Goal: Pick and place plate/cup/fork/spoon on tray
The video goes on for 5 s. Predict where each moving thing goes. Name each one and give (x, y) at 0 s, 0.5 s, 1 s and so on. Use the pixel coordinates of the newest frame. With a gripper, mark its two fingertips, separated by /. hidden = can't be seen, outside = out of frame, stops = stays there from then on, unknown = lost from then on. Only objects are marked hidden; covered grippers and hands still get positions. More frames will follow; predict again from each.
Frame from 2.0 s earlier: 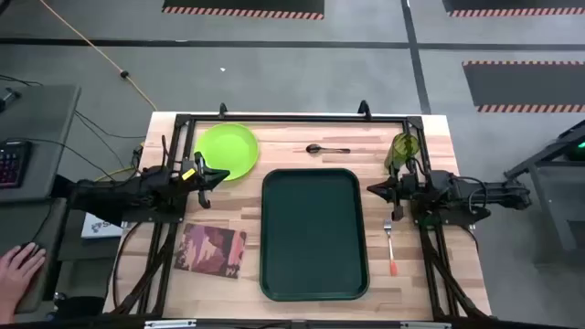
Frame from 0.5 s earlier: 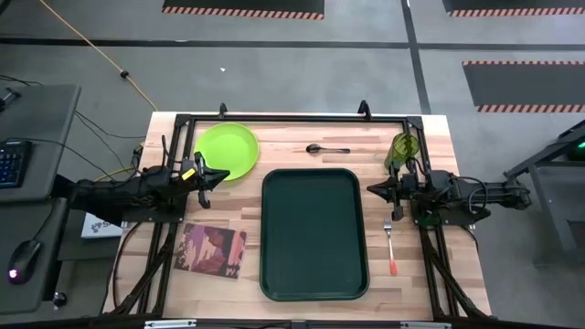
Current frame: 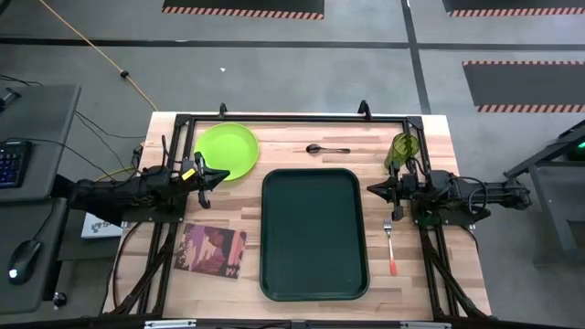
green translucent cup: (400, 152) (400, 152) (400, 152) (400, 152) (400, 152) (400, 152) (400, 152) (400, 152) (402, 151) (390, 159) (371, 172)
robot's right gripper: (367, 188)/(367, 188) (367, 188)/(367, 188) (367, 188)/(367, 188) (367, 188)/(367, 188) (398, 166)/(398, 166) (391, 132)/(397, 128) (391, 141)/(405, 135) (385, 151)/(398, 145) (389, 151)/(397, 146) (395, 145)/(396, 144) (356, 183)/(356, 183)

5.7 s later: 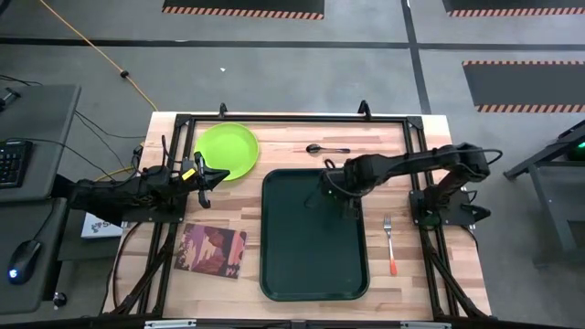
robot's left gripper: (229, 173)/(229, 173) (229, 173)/(229, 173) (229, 173)/(229, 173) (229, 173)/(229, 173) (229, 173)/(229, 173) (229, 173)/(229, 173) (229, 173)/(229, 173) (229, 173)/(229, 173) (225, 167)/(225, 167) (241, 159)/(244, 165) (241, 175)/(247, 185)
robot's right gripper: (347, 193)/(347, 193) (344, 193)/(344, 192) (344, 193)/(344, 192) (341, 197)/(343, 189) (346, 192)/(348, 181) (368, 186)/(373, 175) (375, 195)/(381, 186) (363, 155)/(371, 145) (366, 141)/(375, 132) stops

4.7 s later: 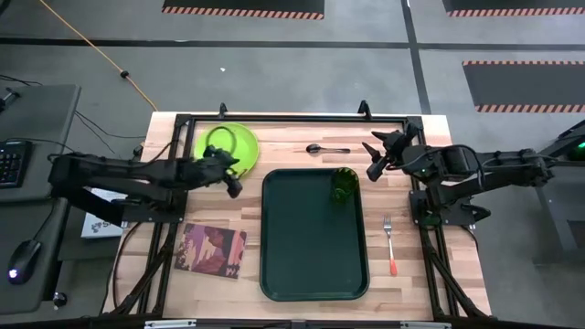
lime green plate: (226, 151) (226, 151) (224, 150) (238, 163) (264, 185) (289, 207) (292, 209) (296, 210) stops
robot's left gripper: (238, 162)/(245, 171) (240, 172)/(246, 181) (236, 171)/(241, 179) (242, 166)/(242, 166) (256, 170)/(256, 170) (277, 230)/(277, 230) (283, 236)/(282, 237) (286, 233)/(285, 241) (273, 201)/(273, 212) (275, 169)/(277, 179) (278, 160)/(280, 169)
robot's right gripper: (363, 142)/(372, 133) (365, 145)/(373, 135) (365, 144)/(373, 135) (364, 146)/(373, 137) (364, 146)/(373, 137) (363, 147)/(372, 138) (360, 150)/(368, 140) (360, 149)/(368, 140) (359, 149)/(367, 141) (368, 167)/(375, 159) (387, 202)/(396, 196)

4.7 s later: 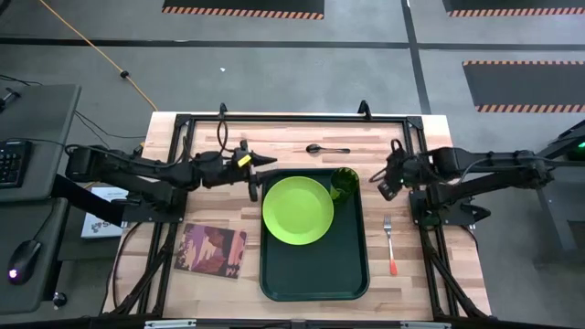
fork with orange handle: (390, 246) (390, 246) (390, 246) (390, 246) (390, 246) (390, 246) (380, 246) (361, 244) (328, 227) (305, 200) (303, 187)
robot's left gripper: (277, 161)/(280, 170) (278, 161)/(280, 170) (278, 161)/(280, 170) (278, 161)/(280, 170) (279, 163)/(281, 172) (279, 163)/(281, 172) (279, 163)/(281, 172) (279, 165)/(281, 174) (281, 186)/(279, 196) stops
robot's right gripper: (385, 180)/(393, 173) (384, 205)/(392, 199) (372, 224)/(377, 217) (379, 233)/(388, 228) (385, 236)/(395, 232) (387, 236)/(390, 235) (389, 228)/(390, 228) (352, 234)/(352, 234) (319, 217)/(319, 217) (301, 194)/(301, 194) (296, 189)/(296, 189)

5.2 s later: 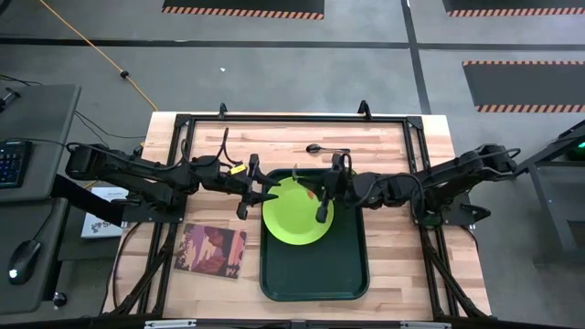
fork with orange handle: (302, 182) (303, 174) (295, 178) (292, 181) (292, 181) (292, 181) (289, 180) (268, 205) (266, 234) (271, 237) (274, 238)
robot's left gripper: (281, 185)/(279, 196) (281, 186)/(279, 197) (291, 182)/(290, 198) (303, 186)/(303, 202) (304, 187)/(304, 189) (304, 187)/(304, 188) (301, 186)/(301, 188) (276, 210)/(275, 211) (262, 250)/(261, 251) (270, 252)/(269, 253) (270, 251)/(270, 251)
robot's right gripper: (298, 180)/(298, 180) (303, 169)/(303, 169) (291, 178)/(291, 177) (290, 180)/(290, 180) (290, 180)/(290, 180) (290, 182)/(291, 179) (300, 179)/(305, 167) (311, 187)/(315, 174) (301, 212)/(300, 198) (297, 223)/(295, 209) (300, 224)/(298, 210)

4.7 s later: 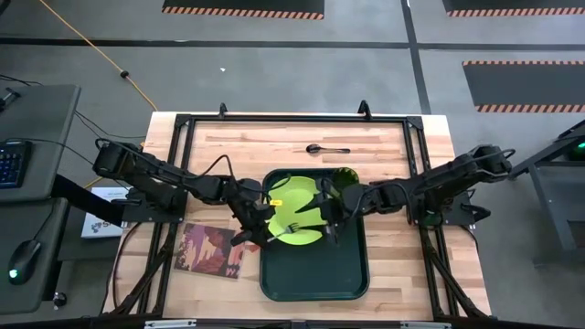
fork with orange handle: (273, 238) (275, 238) (273, 242) (287, 249) (301, 257) (306, 260) (305, 263) stops
robot's left gripper: (270, 251)/(270, 251) (271, 250)/(271, 251) (267, 255)/(267, 255) (280, 280)/(280, 280) (299, 265)/(299, 265) (293, 265)/(293, 265) (294, 262)/(295, 265) (295, 252)/(295, 258) (296, 219)/(296, 220) (277, 191)/(277, 191) (279, 197)/(279, 197)
robot's right gripper: (299, 227)/(296, 213) (302, 226)/(300, 212) (313, 229)/(311, 216) (326, 222)/(326, 208) (330, 225)/(330, 211) (330, 223)/(331, 209) (330, 222)/(331, 208) (330, 222)/(331, 208) (340, 239)/(341, 226) (327, 270)/(327, 268) (321, 282)/(321, 282)

